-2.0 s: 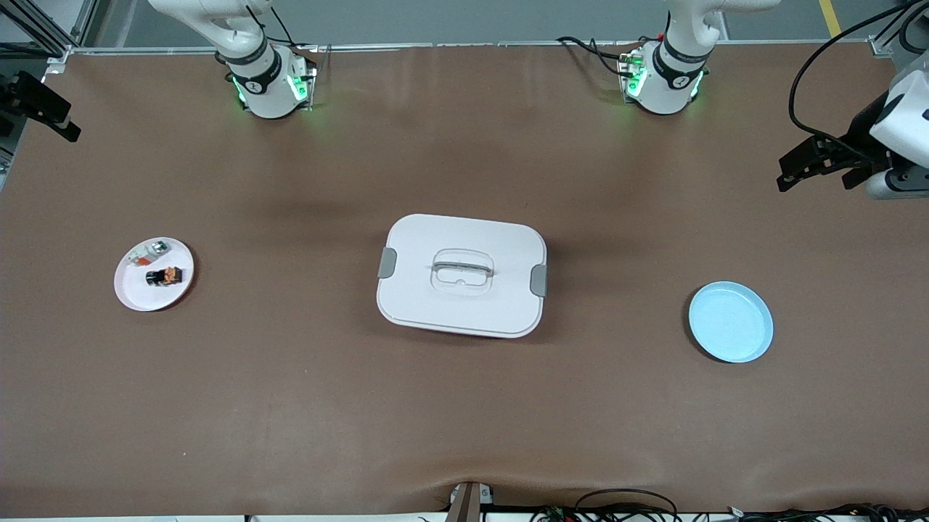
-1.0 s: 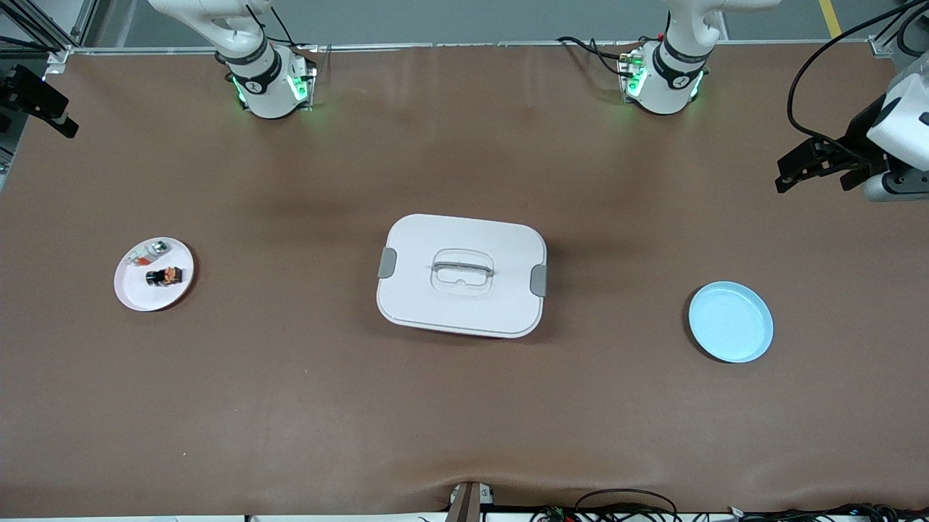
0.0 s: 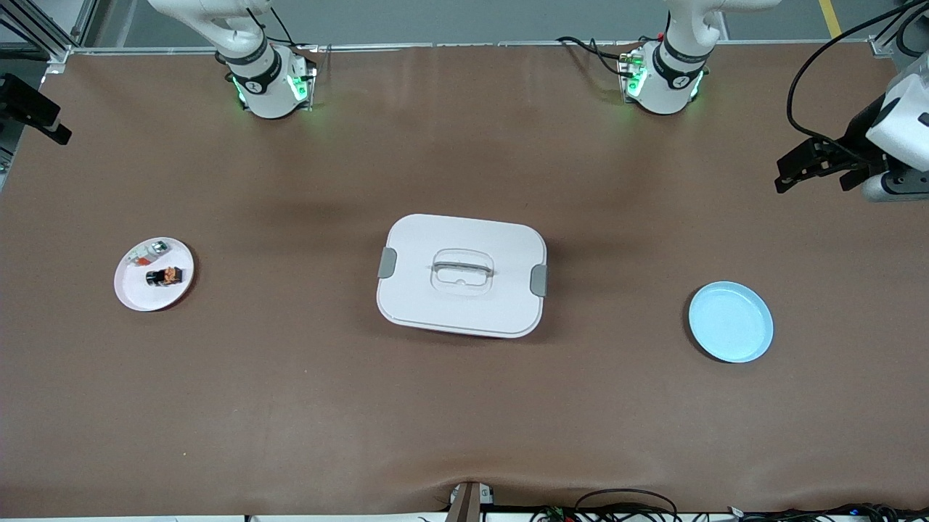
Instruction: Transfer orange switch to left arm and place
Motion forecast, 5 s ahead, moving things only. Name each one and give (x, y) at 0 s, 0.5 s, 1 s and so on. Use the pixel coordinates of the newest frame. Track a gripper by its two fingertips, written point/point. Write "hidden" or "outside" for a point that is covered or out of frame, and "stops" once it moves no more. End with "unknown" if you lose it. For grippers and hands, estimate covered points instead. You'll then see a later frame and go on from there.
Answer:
robot's right gripper: (3, 133)/(67, 139) (10, 126)/(72, 135) (19, 125)/(79, 132) (19, 126)/(80, 130) (16, 131)/(77, 136) (3, 152)/(60, 160) (37, 181)/(90, 188) (42, 205)/(89, 204) (86, 226)/(129, 221) (113, 246)/(155, 241) (127, 269)/(167, 264)

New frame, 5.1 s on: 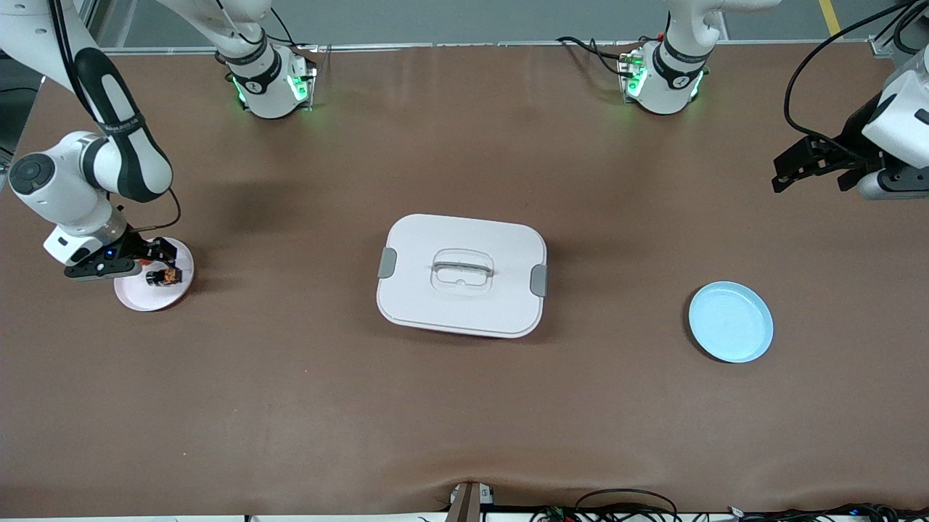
orange and black switch: (164, 276) (164, 276) (164, 276) (164, 276) (164, 276) (158, 274) (146, 269) (163, 264) (211, 262) (260, 259) (314, 255)
robot's left gripper: (776, 188)/(837, 186) (776, 187)/(837, 186) (776, 187)/(837, 186) (776, 187)/(836, 186) (776, 187)/(836, 186) (776, 187)/(837, 186) (776, 187)/(837, 186) (776, 185)/(836, 185) (750, 168)/(804, 177) (704, 143)/(746, 164) (611, 152)/(646, 180)
robot's right gripper: (128, 270)/(169, 265) (133, 275)/(173, 270) (137, 280)/(177, 275) (138, 282)/(177, 276) (145, 283)/(174, 279) (143, 284)/(172, 280) (118, 279)/(148, 275) (142, 268)/(170, 268) (192, 258)/(217, 267) (245, 256)/(268, 271) (308, 245)/(327, 270)

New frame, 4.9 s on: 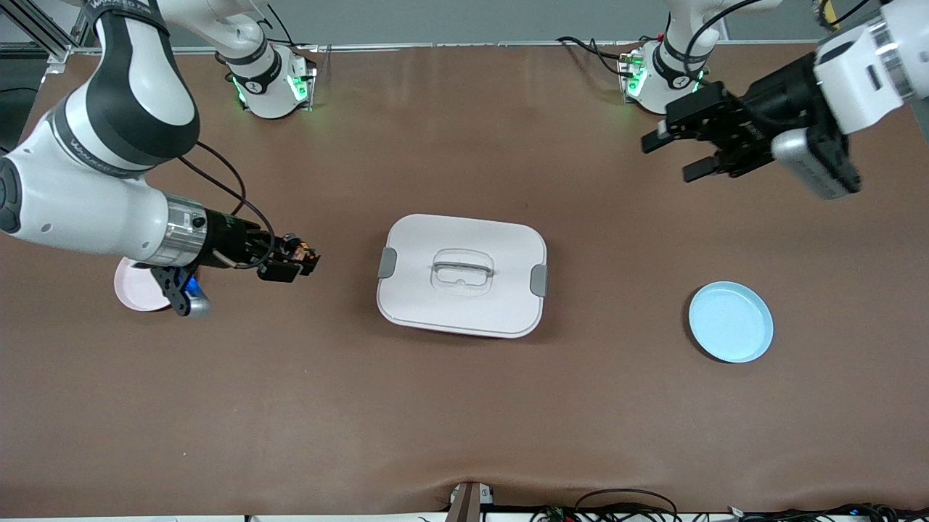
orange and black switch: (300, 254) (346, 258) (392, 258) (434, 262) (459, 268) (470, 267) stops
robot's left gripper: (641, 147)/(679, 174) (542, 180)/(576, 208) (472, 207)/(508, 233) (453, 233)/(487, 253) (446, 251)/(482, 269) (460, 265)/(495, 287) (460, 269)/(496, 290) (458, 271)/(490, 289) (461, 279)/(474, 286) stops
robot's right gripper: (290, 246)/(310, 268) (342, 247)/(356, 279) (387, 243)/(396, 280) (433, 243)/(438, 283) (458, 246)/(462, 286) (471, 235)/(474, 275) (474, 241)/(476, 282) (471, 245)/(473, 286) (468, 250)/(470, 290) (467, 247)/(468, 293) (449, 245)/(455, 298)

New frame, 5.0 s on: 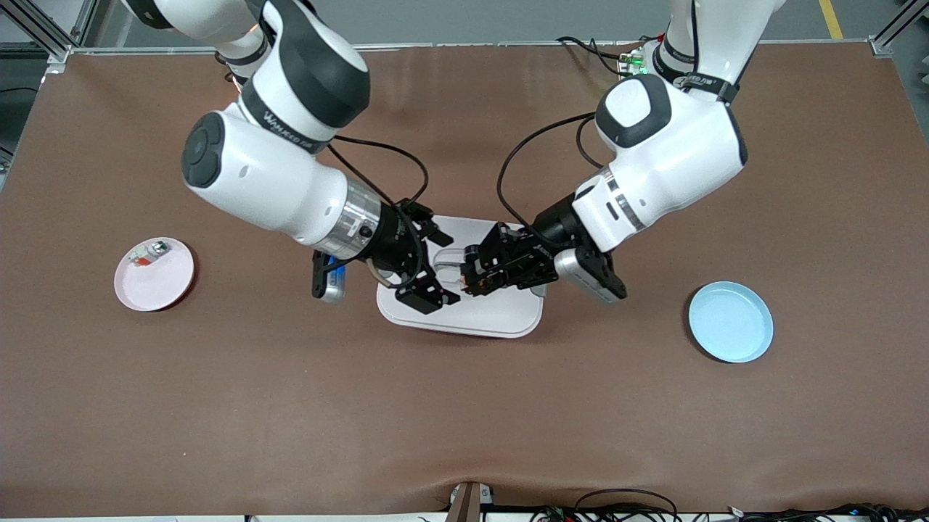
orange and black switch: (475, 270) (525, 261) (589, 250) (652, 238) (711, 231) (765, 231) (785, 230) (805, 228) (802, 244) (792, 265) (782, 286)
robot's left gripper: (466, 281)/(480, 289) (517, 269)/(531, 277) (577, 256)/(593, 263) (651, 241)/(670, 248) (702, 238)/(722, 243) (783, 234)/(802, 235) (812, 236)/(825, 229) (830, 246)/(838, 232) (809, 261)/(812, 246) (809, 277)/(809, 262) (800, 299)/(798, 285)
robot's right gripper: (450, 245)/(456, 298) (372, 248)/(395, 293) (291, 227)/(330, 259) (237, 212)/(283, 235) (177, 211)/(229, 225) (162, 215)/(216, 225) (125, 223)/(183, 226) (75, 205)/(137, 210) (59, 196)/(124, 197) (39, 177)/(106, 178) (40, 170)/(107, 172)

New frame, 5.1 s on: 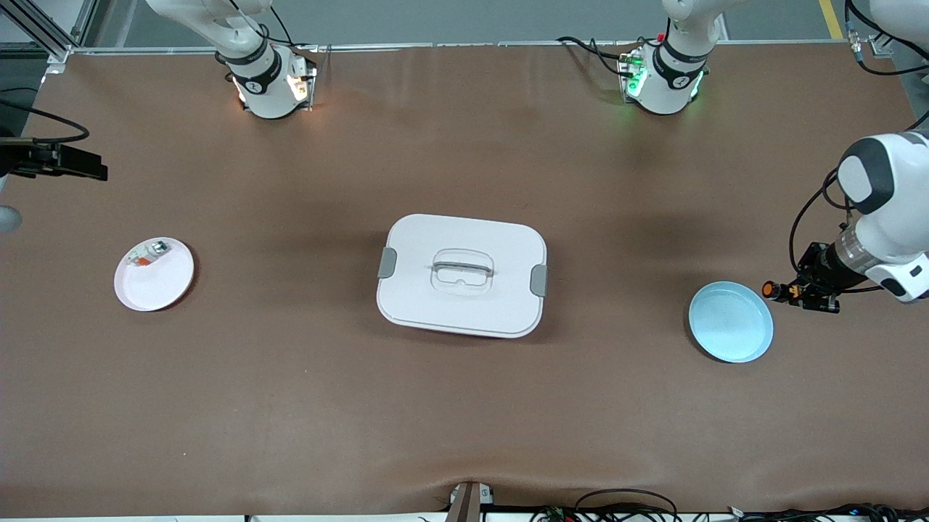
orange and black switch: (780, 291) (755, 301) (742, 309) (738, 313) stops
robot's left gripper: (795, 304)/(793, 289) (770, 313)/(768, 299) (755, 321)/(754, 307) (753, 322)/(753, 308) (745, 327)/(744, 314) (746, 328)/(745, 314) (749, 336)/(747, 311) (756, 347)/(752, 308) (764, 355)/(760, 315) (754, 344)/(767, 308) (719, 325)/(755, 305)
robot's right gripper: (37, 170)/(103, 173) (26, 170)/(91, 173) (28, 172)/(92, 175) (29, 159)/(93, 162) (24, 160)/(88, 163) stops

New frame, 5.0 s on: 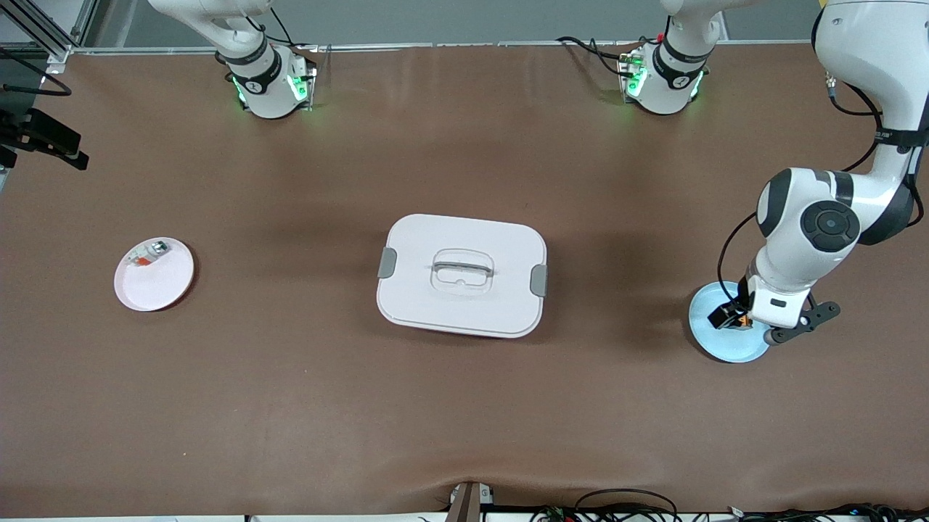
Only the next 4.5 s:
robot's left gripper: (719, 325)/(755, 305) (718, 315)/(765, 313) (741, 302)/(790, 302) (747, 287)/(799, 288) (760, 259)/(815, 258) (765, 238)/(824, 238) (777, 223)/(837, 223) (787, 216)/(848, 217) (796, 211)/(859, 211) (795, 213)/(856, 212)

